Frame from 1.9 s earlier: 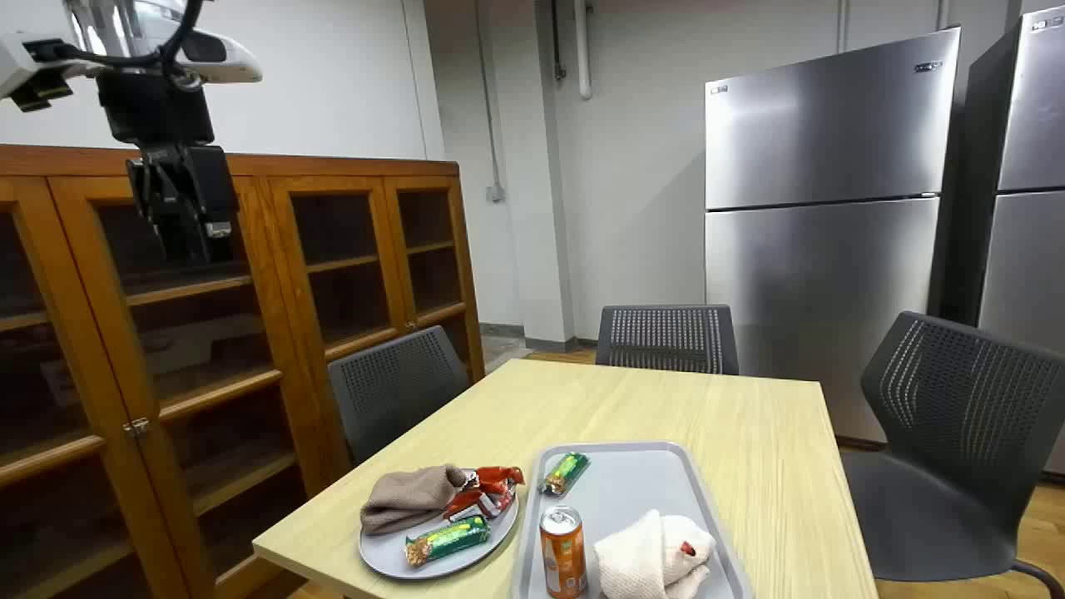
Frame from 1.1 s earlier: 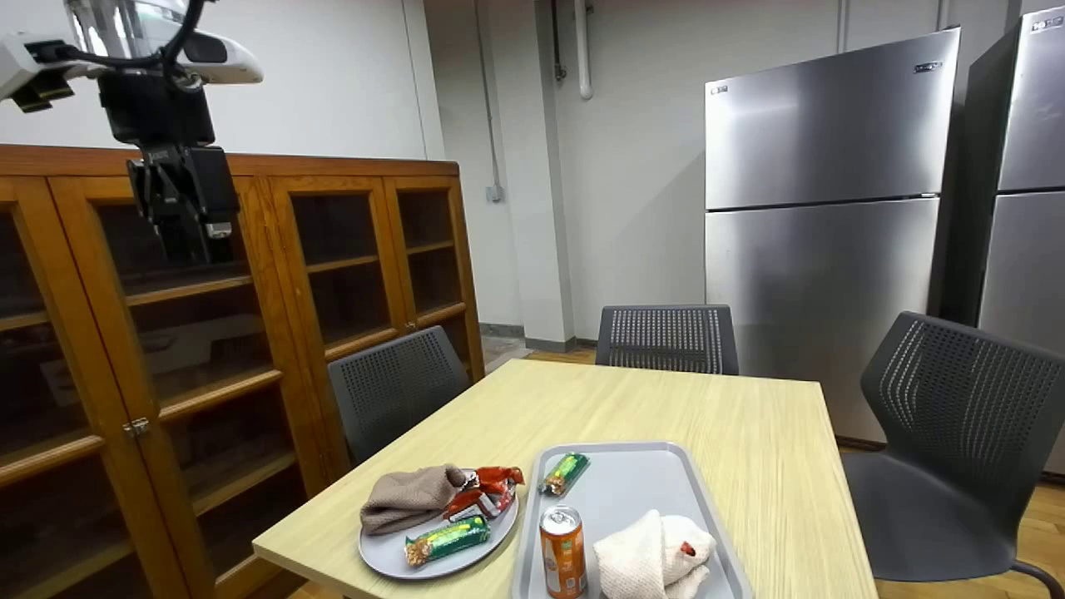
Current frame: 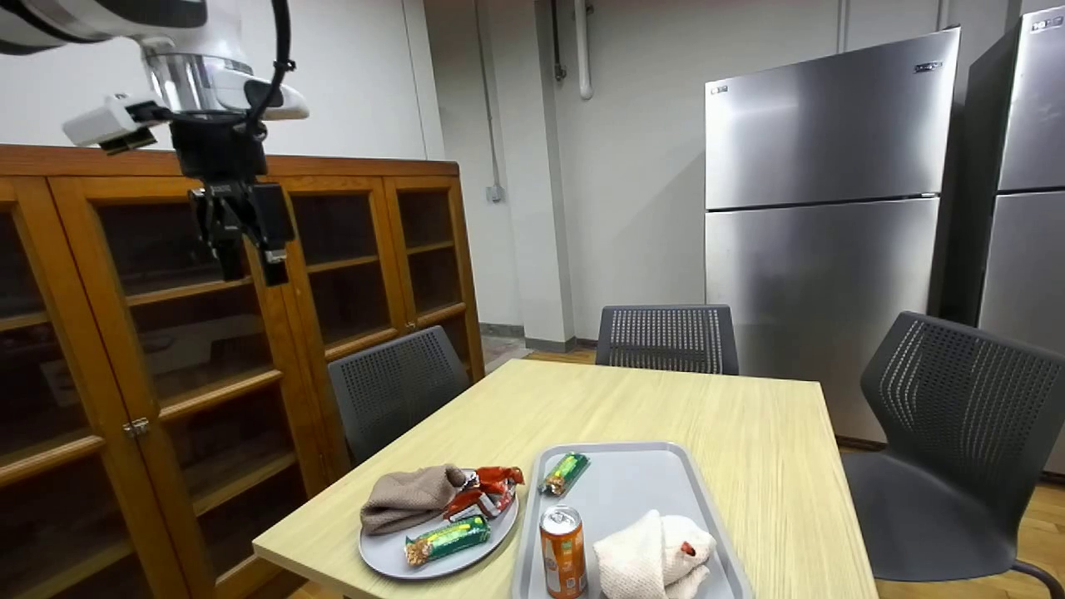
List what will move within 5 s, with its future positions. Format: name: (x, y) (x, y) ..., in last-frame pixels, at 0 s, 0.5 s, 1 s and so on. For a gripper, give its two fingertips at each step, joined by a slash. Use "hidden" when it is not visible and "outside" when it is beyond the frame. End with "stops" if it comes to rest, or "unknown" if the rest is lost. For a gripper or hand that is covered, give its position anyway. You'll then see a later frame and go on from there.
gripper: (283, 283)/(239, 279) (352, 320)/(303, 314) (413, 341)/(362, 338) (460, 352)/(409, 354) (464, 352)/(414, 354) (465, 355)/(415, 358) (476, 381)/(429, 383) (482, 411)/(438, 410) (491, 437)/(449, 433) (503, 455)/(464, 447) (510, 468)/(472, 459)

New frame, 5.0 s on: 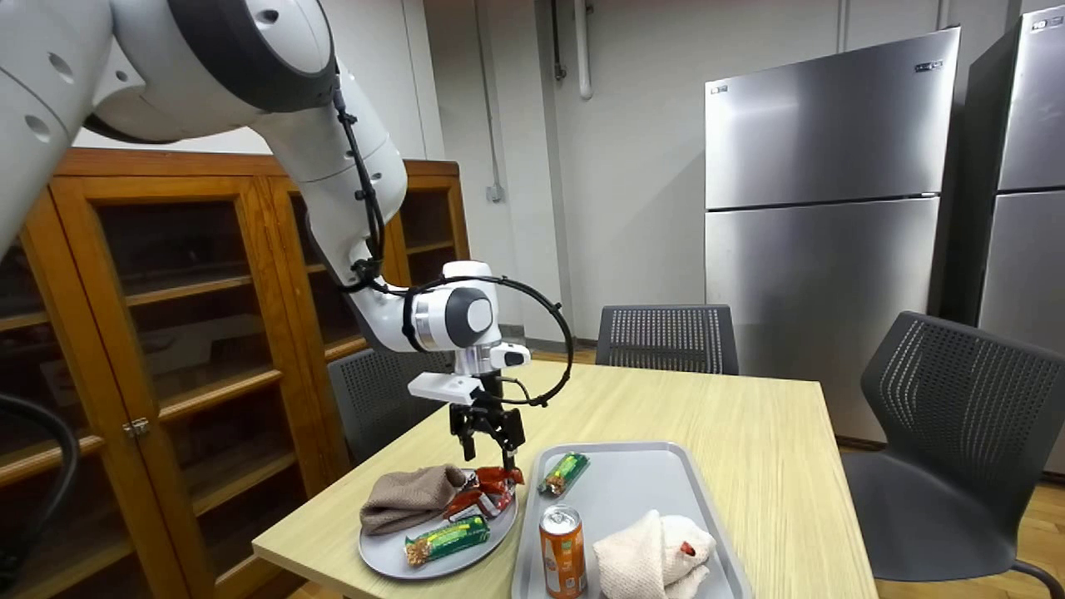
red snack bag: (484, 492) (485, 492) (486, 492) (486, 484) (491, 454) (500, 429) (508, 429) (512, 440) (516, 449) stops
gripper: (510, 468)/(472, 459) (508, 475)/(477, 467) (498, 477)/(489, 475) (492, 475)/(492, 474) (496, 433)/(496, 433) (505, 409)/(504, 409) (512, 414)/(512, 414) (516, 424)/(514, 424) (523, 399)/(502, 396) (509, 392)/(474, 387) (479, 414)/(442, 409)

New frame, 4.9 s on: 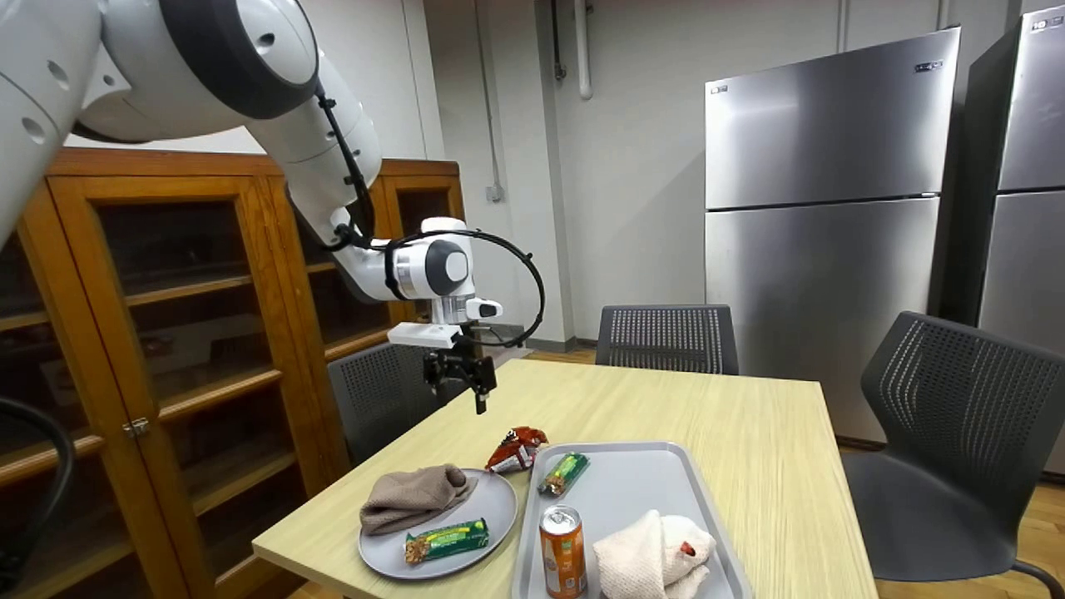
brown cloth: (411, 498) (411, 498) (411, 498) (411, 498) (411, 498) (411, 498) (411, 499) (411, 500) (411, 500) (415, 492) (404, 458)
gripper: (483, 411)/(446, 406) (473, 419)/(435, 415) (467, 429)/(430, 422) (451, 451)/(419, 438) (447, 469)/(421, 452) (446, 486)/(422, 468) (444, 492)/(421, 474) (439, 493)/(427, 484) (434, 491)/(431, 489) (433, 474)/(431, 473) (423, 424)/(420, 422)

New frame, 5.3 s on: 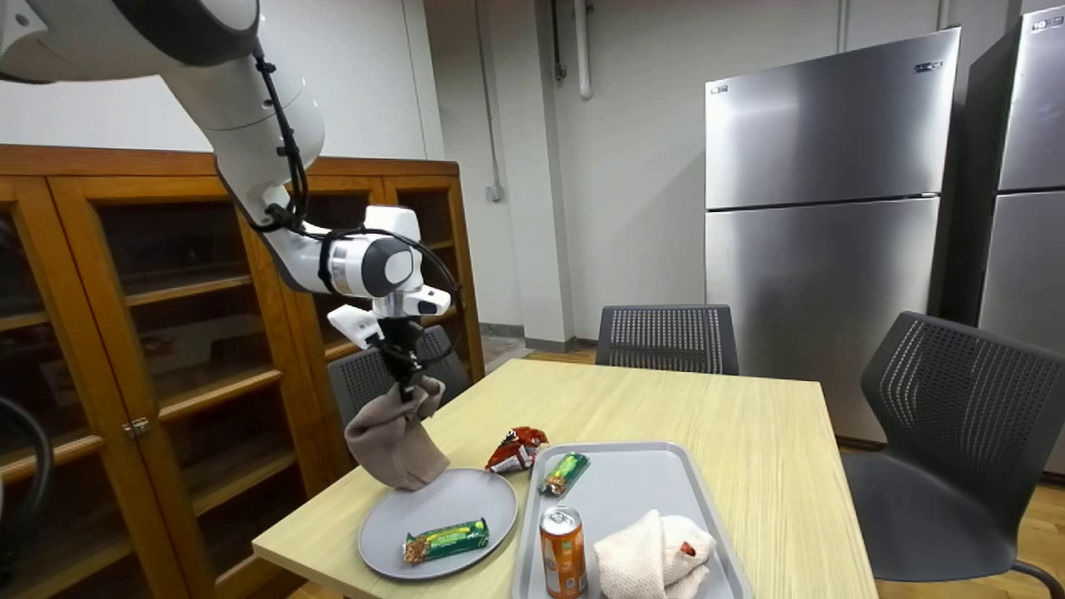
brown cloth: (396, 434) (395, 422) (395, 419) (397, 428) (399, 435) (402, 439) (403, 444) (404, 452) (404, 460) stops
gripper: (409, 399)/(407, 397) (407, 379)/(404, 378) (411, 385)/(409, 383) (416, 402)/(413, 400) (419, 414)/(417, 412) (423, 424)/(421, 421) (425, 426)/(418, 418) (427, 418)/(411, 400) (423, 411)/(403, 393) (428, 413)/(408, 395) (434, 427)/(417, 404)

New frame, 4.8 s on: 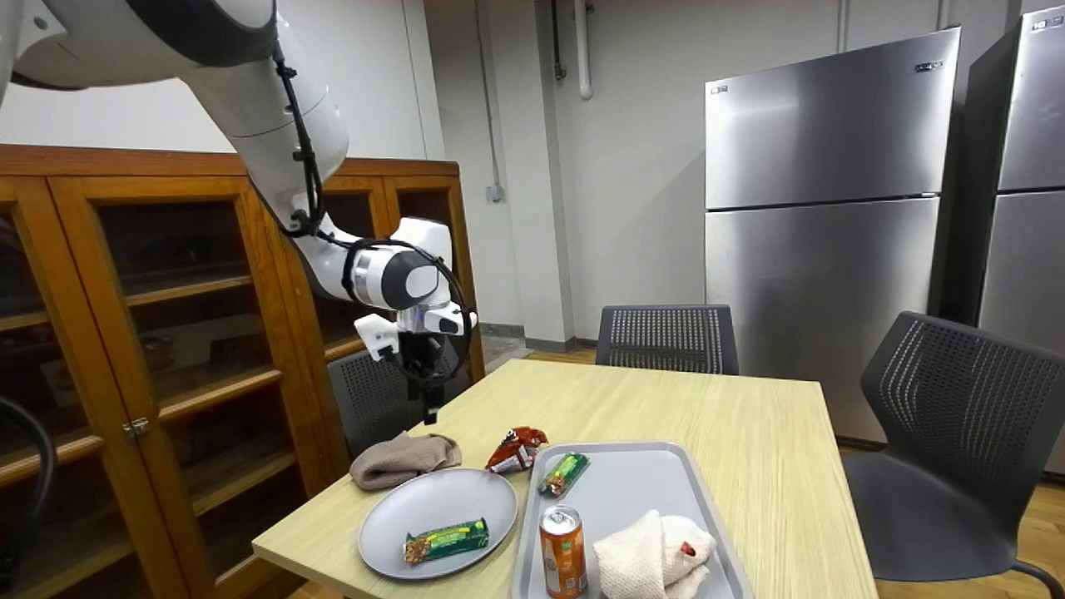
green snack bar: (448, 541) (448, 541) (448, 541) (448, 541) (448, 541) (448, 541) (448, 541) (448, 541) (446, 539) (442, 532) (429, 513)
gripper: (433, 421)/(415, 399) (430, 436)/(415, 411) (429, 438)/(414, 412) (453, 454)/(438, 427) (458, 486)/(443, 458) (453, 519)/(437, 489) (456, 531)/(440, 501) (460, 542)/(443, 512) (458, 543)/(445, 519) (453, 540)/(446, 527) (446, 515)/(438, 504)

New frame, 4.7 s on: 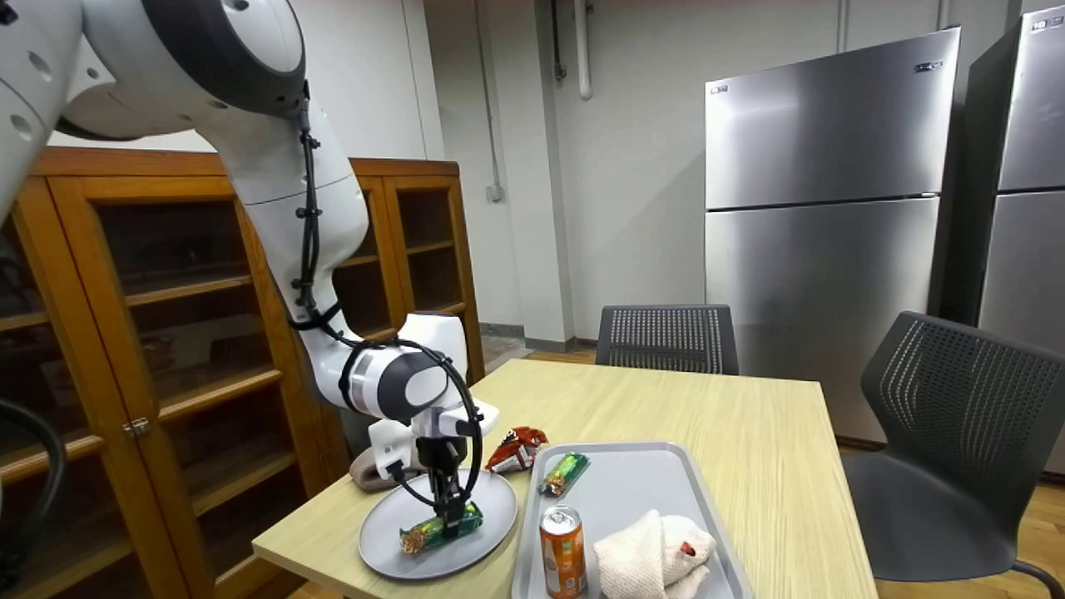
green snack bar: (441, 529) (418, 500) (370, 493) (327, 493) (314, 501) (314, 507) (318, 519) stops
gripper: (452, 533)/(445, 521) (433, 501)/(424, 491) (384, 491)/(371, 483) (341, 491)/(327, 484) (330, 499)/(316, 493) (330, 507)/(316, 501) (333, 503)/(308, 492) (344, 480)/(312, 467) (363, 460)/(332, 446) (386, 448)/(357, 433) (418, 443)/(391, 424)

